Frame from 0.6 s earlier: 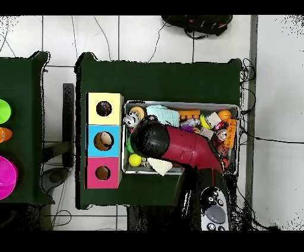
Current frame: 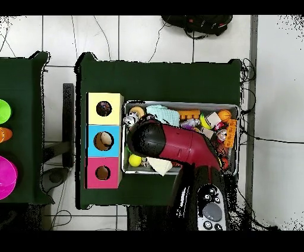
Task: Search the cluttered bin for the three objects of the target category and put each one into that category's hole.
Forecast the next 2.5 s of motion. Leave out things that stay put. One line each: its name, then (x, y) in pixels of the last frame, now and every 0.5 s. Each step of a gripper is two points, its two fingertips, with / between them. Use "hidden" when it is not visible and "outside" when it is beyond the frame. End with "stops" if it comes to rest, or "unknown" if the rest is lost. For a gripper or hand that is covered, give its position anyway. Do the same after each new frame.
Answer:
gripper: (158, 125)/(158, 125) (157, 125)/(157, 125) (153, 125)/(153, 125) (145, 120)/(145, 120) (145, 119)/(145, 119) (118, 127)/(118, 127)

